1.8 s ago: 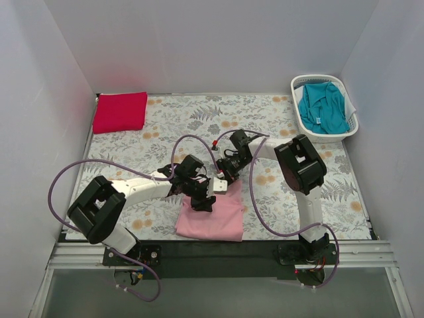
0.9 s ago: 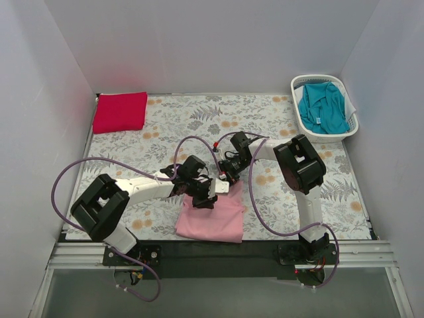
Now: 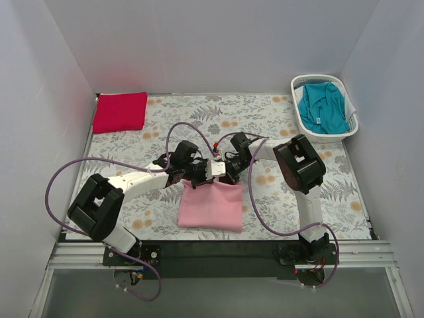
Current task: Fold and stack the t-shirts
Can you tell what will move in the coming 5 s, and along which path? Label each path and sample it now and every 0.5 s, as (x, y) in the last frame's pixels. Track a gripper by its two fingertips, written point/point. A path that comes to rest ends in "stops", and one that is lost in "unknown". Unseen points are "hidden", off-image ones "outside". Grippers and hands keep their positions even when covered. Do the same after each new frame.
pink folded t-shirt: (211, 206) (211, 207) (211, 212) (211, 211) (211, 209) (211, 207) (212, 203) (212, 193) (213, 183) (213, 180) (212, 178)
robot's left gripper: (214, 182)/(214, 183) (211, 190)/(211, 191) (213, 192)/(213, 193) (212, 184)/(212, 186) (212, 183)/(212, 184) (209, 159)/(212, 166) (201, 191)/(206, 193) (198, 178)/(202, 176) (204, 164)/(208, 162) (204, 199)/(210, 194) (193, 194)/(198, 188)
robot's right gripper: (217, 193)/(217, 193) (214, 182)/(214, 181) (212, 191)/(212, 191) (212, 194)/(212, 194) (212, 189)/(212, 189) (223, 154)/(228, 149) (220, 190)/(222, 189) (227, 172)/(229, 172) (226, 151)/(229, 151) (219, 196)/(222, 197) (229, 192)/(231, 193)

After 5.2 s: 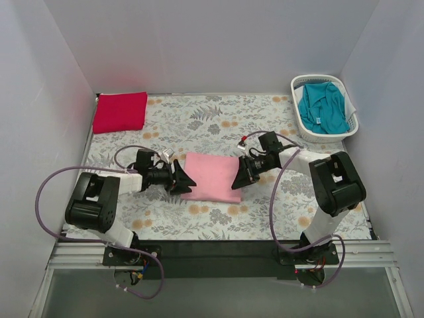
pink folded t-shirt: (211, 178) (211, 178) (211, 178) (211, 178) (216, 170) (219, 165) stops
robot's left gripper: (192, 190)/(196, 184) (203, 194)/(207, 190) (202, 189)/(206, 185) (200, 152)/(204, 149) (189, 147)/(193, 142) (160, 127)/(167, 124) (141, 144)/(147, 135) (143, 153)/(149, 143) (144, 155)/(150, 145) (150, 166)/(157, 153) (174, 170)/(182, 156)
robot's right gripper: (231, 188)/(232, 188) (222, 206)/(223, 206) (229, 200)/(230, 200) (228, 162)/(229, 161) (231, 155)/(233, 155) (216, 137)/(224, 129) (193, 182)/(195, 172) (196, 187)/(198, 178) (195, 187)/(196, 181) (195, 183)/(195, 183) (194, 176)/(194, 176)

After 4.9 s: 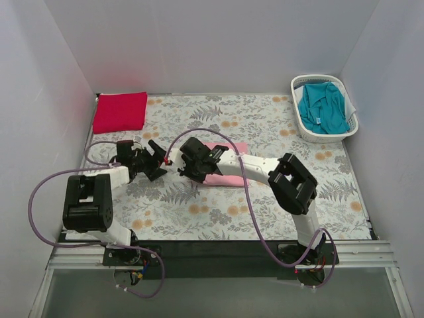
pink folded t-shirt: (221, 164) (219, 164) (218, 164) (217, 164) (216, 164) (210, 161) (190, 141) (156, 115) (145, 105) (142, 102) (139, 94)
robot's left gripper: (166, 171)/(175, 157) (186, 167)/(193, 153) (192, 165)/(199, 148) (196, 159)/(201, 146) (198, 156)/(201, 150) (194, 149)/(195, 148) (175, 125)/(177, 125) (147, 95)/(149, 95) (141, 82)/(143, 82) (140, 80)/(142, 81) (138, 72)/(140, 72)
robot's right gripper: (193, 178)/(193, 178) (193, 174)/(193, 174) (193, 167)/(193, 167) (191, 166)/(191, 166) (190, 167)/(190, 167) (198, 158)/(210, 143) (224, 153)/(239, 138) stops

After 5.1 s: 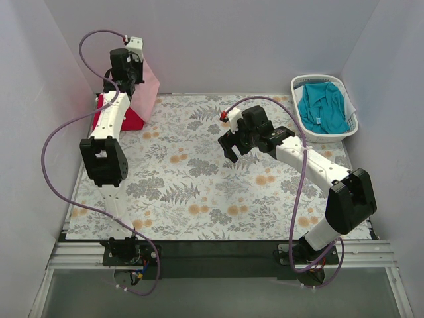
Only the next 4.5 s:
pink folded t-shirt: (139, 93) (141, 95) (137, 98) (132, 101) (130, 104) (127, 105) (125, 108) (122, 110) (119, 110) (118, 110)
robot's left gripper: (138, 72)/(140, 72) (139, 75)/(140, 76) (130, 76)/(132, 77) (126, 83)/(128, 84) (117, 84)/(118, 84) (110, 91)/(111, 91) (106, 93)/(107, 93) (98, 90)/(111, 94) (82, 58)/(107, 59) (147, 140)/(166, 139)
robot's right gripper: (226, 155)/(240, 140) (226, 155)/(240, 140) (225, 156)/(239, 142) (224, 158)/(238, 144) (224, 158)/(238, 144) (223, 161)/(237, 147) (223, 162)/(237, 149) (223, 160)/(236, 147) (247, 141)/(264, 129) (279, 157)/(299, 151)

